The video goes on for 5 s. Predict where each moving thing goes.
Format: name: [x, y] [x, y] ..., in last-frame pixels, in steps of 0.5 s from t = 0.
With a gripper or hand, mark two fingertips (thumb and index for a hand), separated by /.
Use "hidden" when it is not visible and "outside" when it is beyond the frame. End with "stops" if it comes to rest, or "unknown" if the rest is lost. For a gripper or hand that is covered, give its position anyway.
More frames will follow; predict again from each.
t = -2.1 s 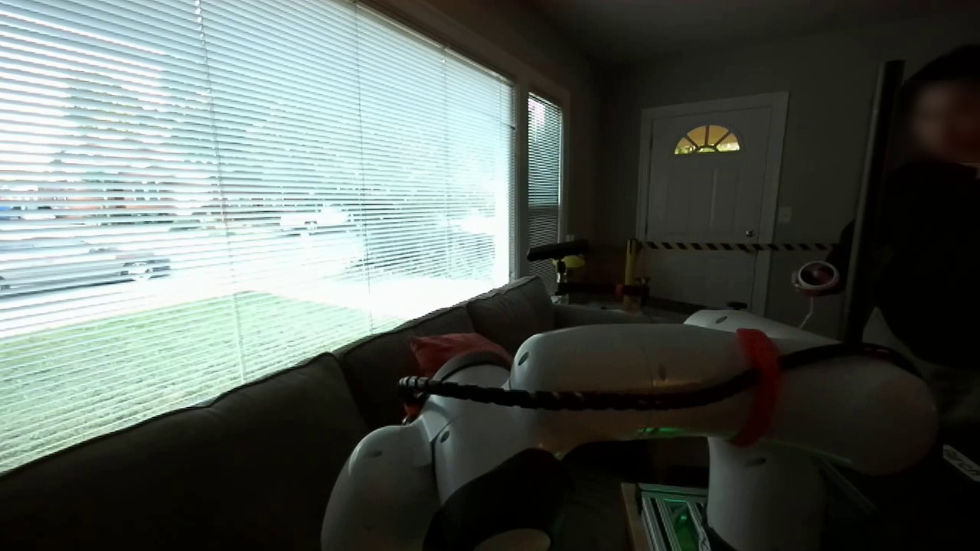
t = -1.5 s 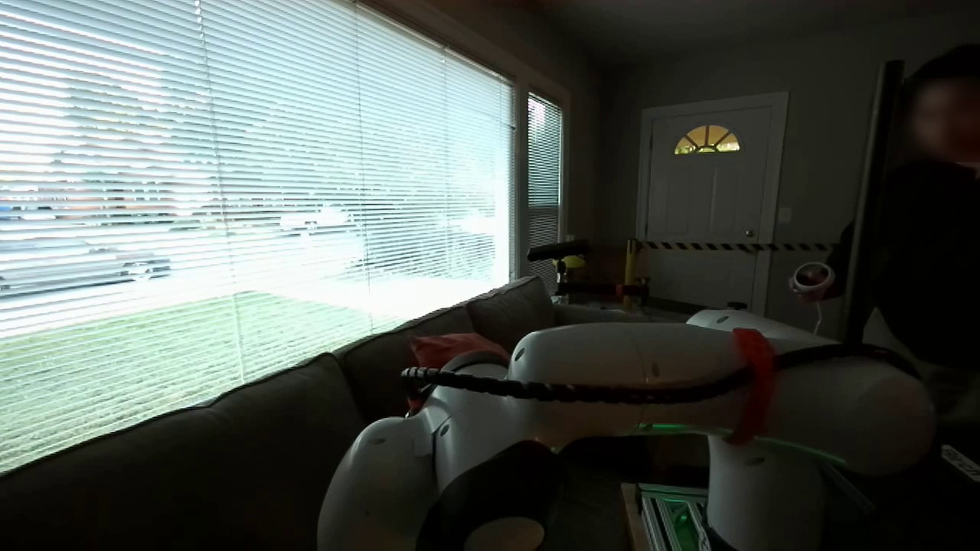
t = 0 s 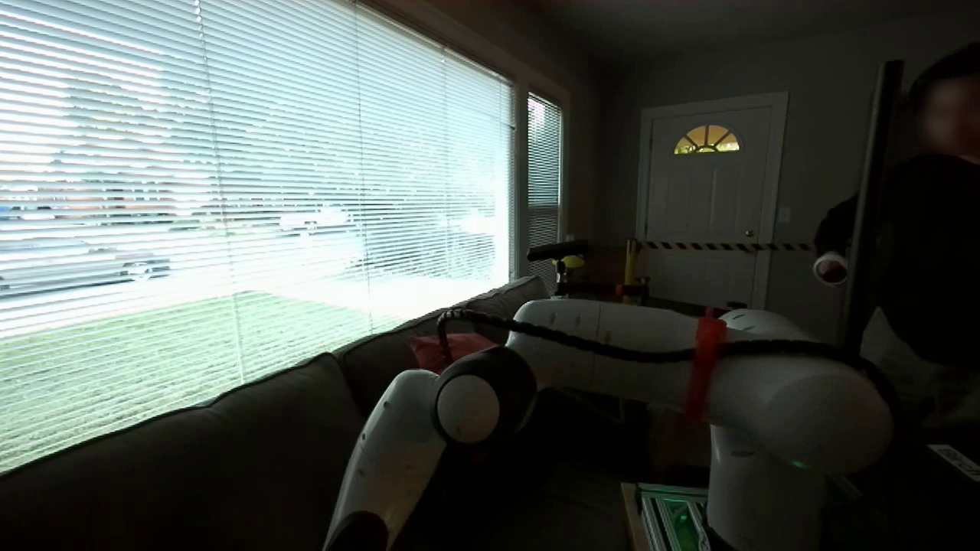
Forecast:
white VR controller: [830, 269] [852, 230] [841, 243] [826, 262] [815, 268] [827, 245] [827, 249] [815, 260] [806, 270] [803, 277] [806, 283]
human hand: [831, 268]/[824, 279] [857, 229]/[849, 240] [845, 240]/[836, 251] [829, 259]/[817, 272] [819, 265]/[807, 277] [830, 242]/[818, 254] [830, 247]/[818, 259] [820, 260]/[808, 272] [813, 270]/[801, 283] [809, 277]/[798, 290] [812, 283]/[802, 296]

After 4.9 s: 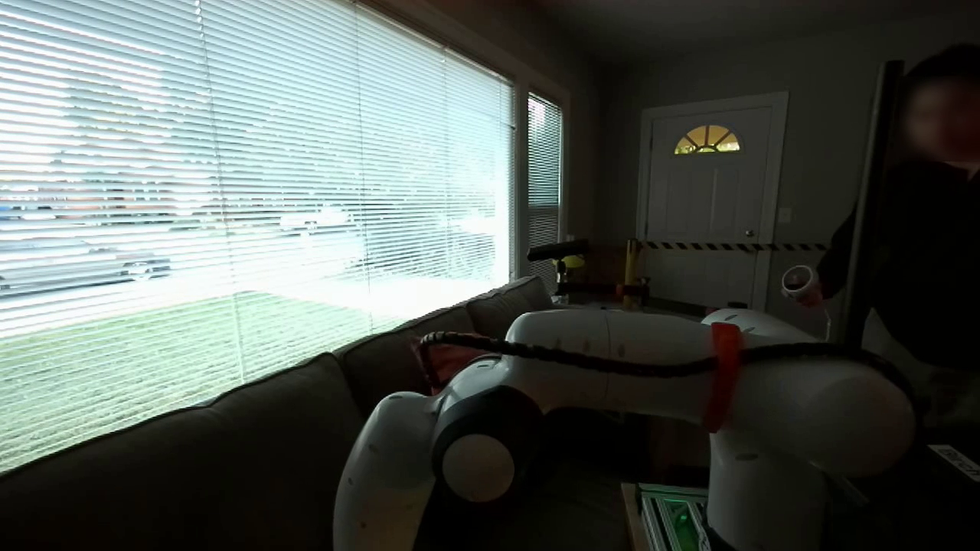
white VR controller: [799, 283] [848, 279] [872, 258] [856, 234] [838, 256] [830, 271] [824, 276] [822, 280] [821, 284] [823, 285] [827, 273]
human hand: [805, 283]/[796, 297] [852, 278]/[842, 290] [875, 257]/[865, 267] [859, 232]/[849, 243] [841, 253]/[830, 266] [833, 269]/[821, 282] [828, 276]/[816, 288] [828, 281]/[815, 293] [828, 285]/[815, 298] [829, 286]/[817, 298] [833, 275]/[821, 287]

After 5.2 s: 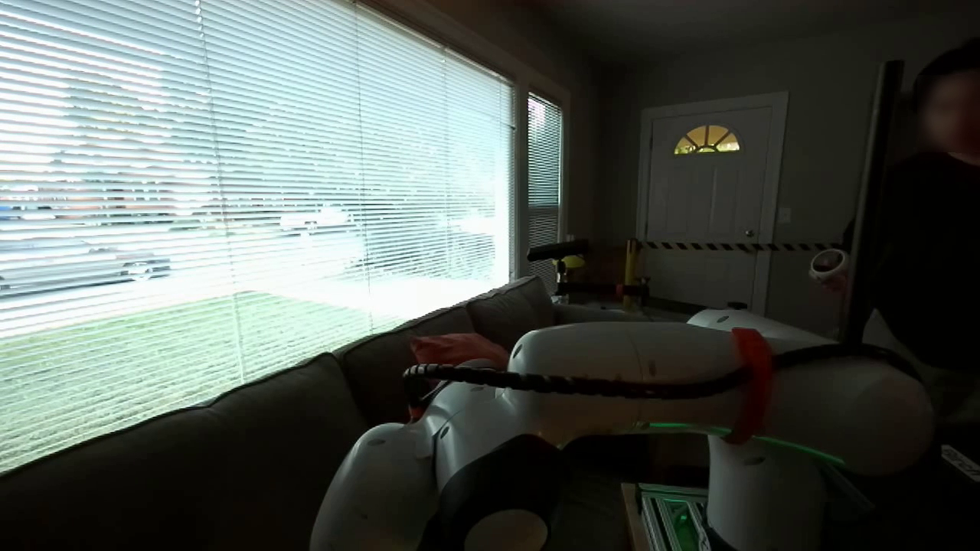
yellow tennis ball: hidden hidden hidden hidden hidden hidden hidden [197, 525] [192, 454] [191, 396] [202, 393]
white VR controller: [828, 266] [831, 237] [834, 207] [840, 184] [839, 167] [840, 172] [849, 197] [844, 210] [814, 202] [789, 196] [786, 195]
human hand: [835, 268]/[822, 280] [836, 237]/[824, 249] [837, 206]/[825, 218] [843, 182]/[830, 194] [842, 166]/[829, 178] [843, 171]/[830, 184] [852, 194]/[840, 207] [847, 207]/[836, 219] [816, 200]/[802, 211] [791, 194]/[774, 205] [787, 195]/[771, 205]
gripper: outside outside outside outside outside outside outside [179, 529]/[221, 524] [166, 426]/[206, 420] [179, 390]/[214, 387] [189, 384]/[221, 384]

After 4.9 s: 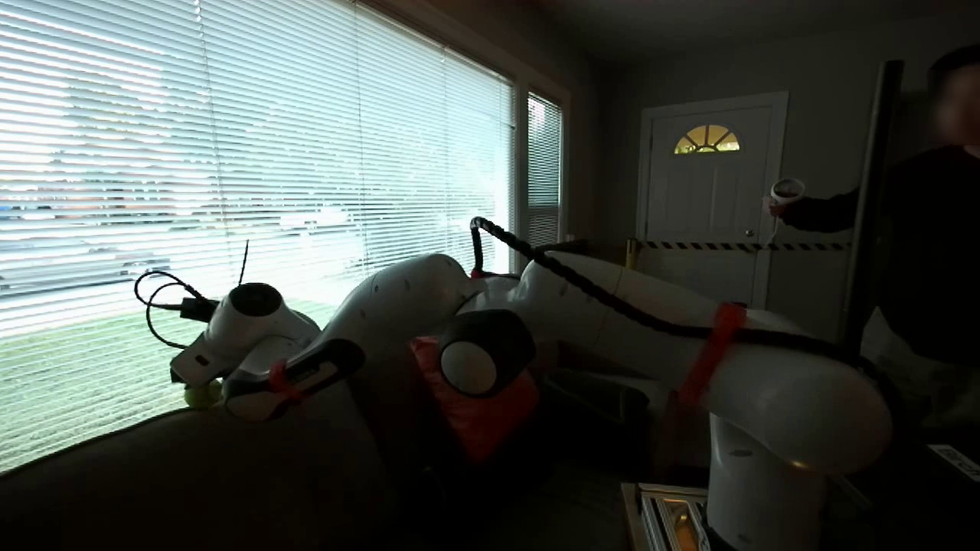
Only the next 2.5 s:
white VR controller: [786, 194] [787, 200] [795, 206] [803, 212] [814, 209] [844, 177]
human hand: [787, 194]/[770, 204] [789, 200]/[775, 212] [796, 205]/[782, 217] [804, 210]/[790, 221] [816, 207]/[799, 218] [844, 178]/[828, 188]
gripper: [189, 384]/[222, 384] [191, 389]/[222, 389] [190, 395]/[222, 394] [191, 403]/[223, 402] [178, 415]/[229, 410] [163, 417]/[217, 412]

